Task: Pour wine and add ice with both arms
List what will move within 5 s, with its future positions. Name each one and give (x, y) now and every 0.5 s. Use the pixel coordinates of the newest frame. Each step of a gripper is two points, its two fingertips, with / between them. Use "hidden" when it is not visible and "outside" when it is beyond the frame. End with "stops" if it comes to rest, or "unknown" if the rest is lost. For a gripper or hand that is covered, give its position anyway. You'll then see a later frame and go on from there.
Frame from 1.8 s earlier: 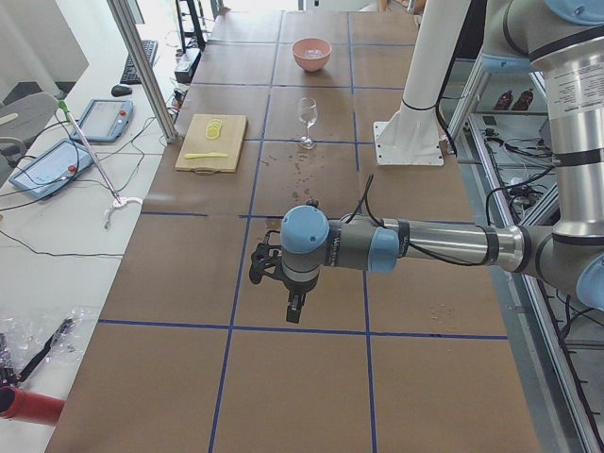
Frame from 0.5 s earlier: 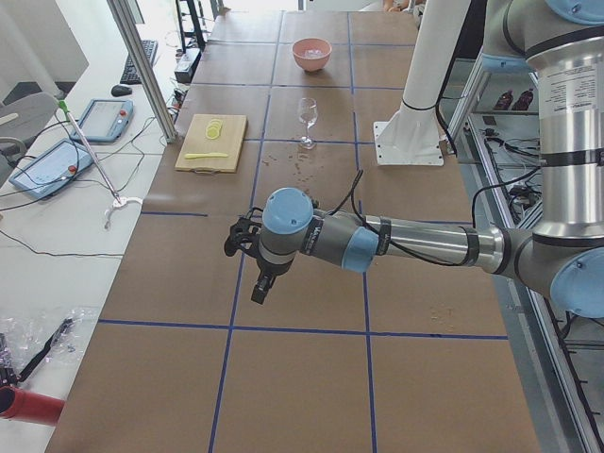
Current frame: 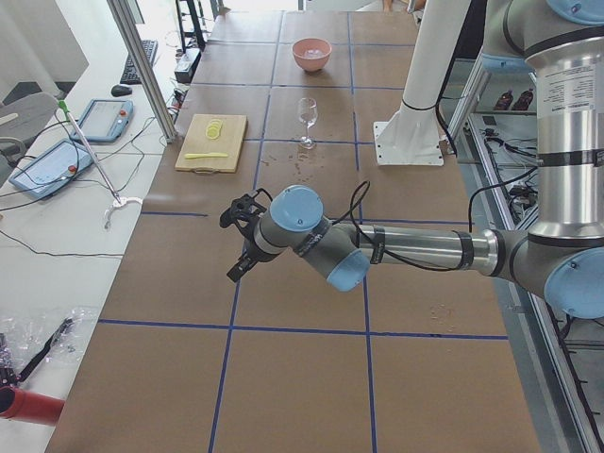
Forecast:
robot's left gripper: (237, 276)/(260, 251) (230, 250)/(255, 228) (238, 224)/(256, 201) (260, 216)/(273, 193) (278, 216)/(288, 194) (297, 212)/(304, 192) (307, 213)/(314, 194) (310, 214)/(317, 195) (311, 221)/(317, 203) (310, 223)/(316, 207) (311, 224)/(316, 208)

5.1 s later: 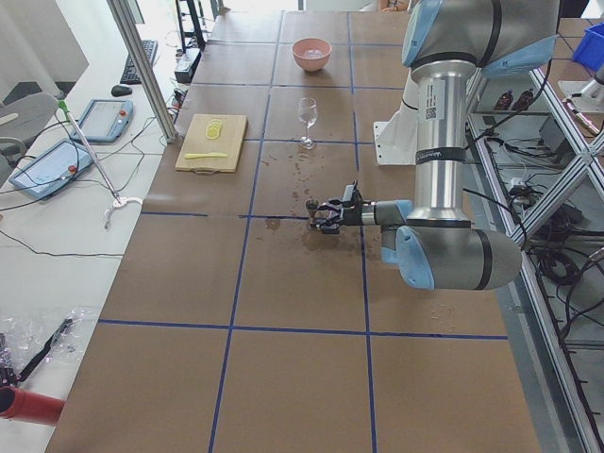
steel jigger: (312, 213) (312, 213) (312, 213) (312, 213) (312, 213) (312, 213) (311, 212) (310, 205) (311, 181) (313, 157) (311, 144)
robot's left gripper: (310, 224)/(316, 209) (308, 225)/(313, 209) (304, 225)/(309, 210) (304, 223)/(308, 211) (305, 222)/(308, 211) (304, 221)/(308, 210) (304, 218)/(306, 212) (305, 214)/(306, 209) (305, 201)/(307, 197) (306, 161)/(309, 158) (304, 147)/(306, 144)

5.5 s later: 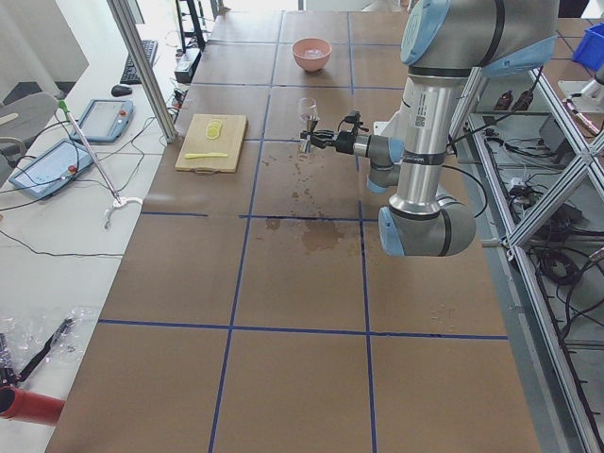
steel jigger: (309, 136) (309, 131) (308, 124) (308, 116) (307, 108) (300, 108) (295, 108) (295, 110) (300, 111) (302, 109) (304, 107)
robot's left gripper: (301, 137)/(303, 135) (300, 130)/(302, 129) (300, 123)/(302, 123) (302, 113)/(304, 114) (300, 110)/(302, 111) (295, 109)/(296, 110) (286, 109)/(288, 110) (286, 113)/(288, 114) (293, 113)/(295, 114) (297, 110)/(299, 112) (297, 107)/(299, 110)

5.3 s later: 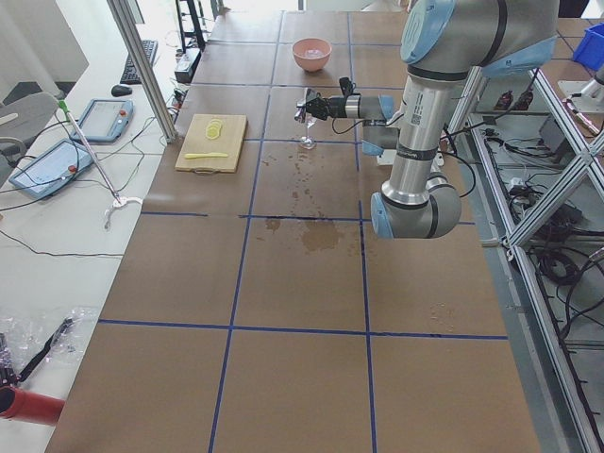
steel jigger: (305, 106) (305, 103) (305, 100) (305, 96) (304, 93) (303, 102) (304, 123) (307, 149) (309, 175) (313, 187) (316, 196)
robot's left gripper: (297, 106)/(298, 110) (296, 104)/(297, 108) (296, 101)/(297, 106) (296, 95)/(297, 101) (296, 91)/(297, 95) (295, 98)/(297, 101) (296, 123)/(298, 125) (297, 150)/(299, 152) (300, 175)/(303, 176) (304, 192)/(307, 190) (309, 199)/(313, 195)

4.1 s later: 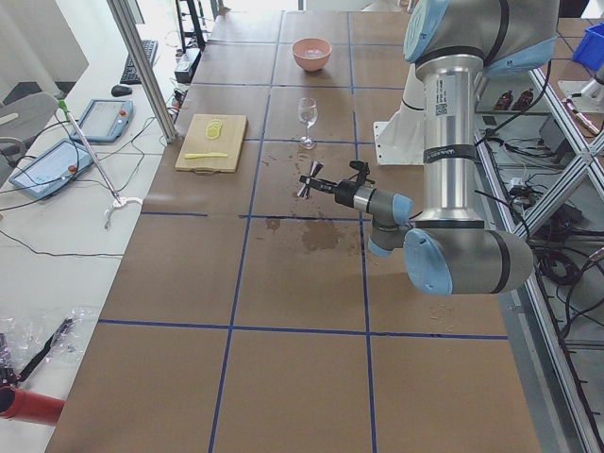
steel jigger: (310, 180) (314, 189) (316, 198) (311, 203) (307, 204) (304, 205) (301, 206) (298, 207) stops
robot's left gripper: (301, 179)/(304, 180) (306, 193)/(309, 191) (309, 201)/(313, 197) (308, 206)/(311, 202) (302, 207)/(304, 203) (296, 207)/(298, 203) (294, 207)/(296, 203) (293, 211)/(296, 207) stops

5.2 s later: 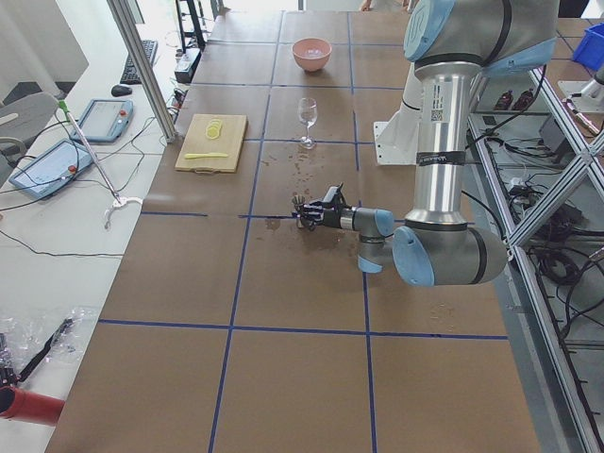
robot's left gripper: (293, 214)/(296, 209) (292, 216)/(297, 209) (292, 219)/(301, 206) (292, 217)/(303, 199) (290, 208)/(302, 191) (284, 205)/(295, 188) (276, 197)/(289, 180) (253, 186)/(269, 173) (221, 190)/(241, 180) (194, 220)/(217, 207) (212, 302)/(231, 280)

